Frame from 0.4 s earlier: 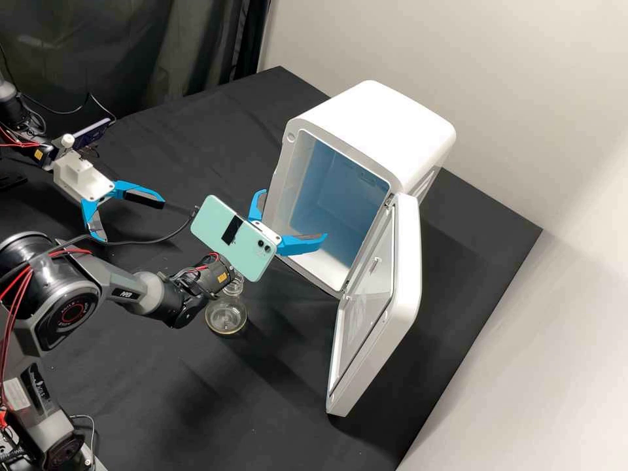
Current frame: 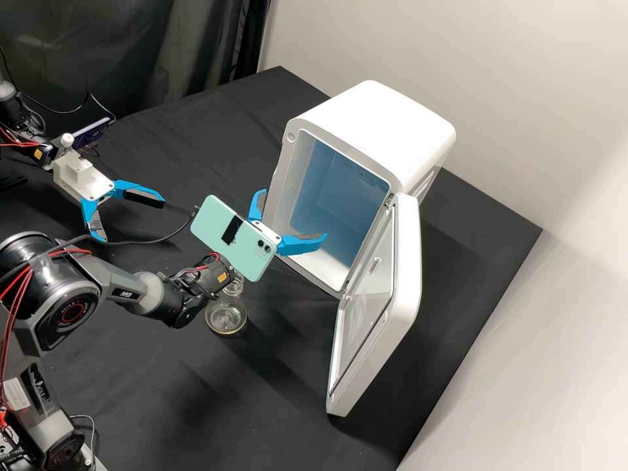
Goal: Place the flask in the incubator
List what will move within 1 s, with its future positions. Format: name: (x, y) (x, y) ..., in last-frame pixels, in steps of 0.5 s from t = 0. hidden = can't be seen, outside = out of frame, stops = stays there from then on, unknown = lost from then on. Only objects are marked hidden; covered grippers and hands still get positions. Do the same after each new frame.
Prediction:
robot's right gripper: (292, 235) (284, 256) (249, 286)

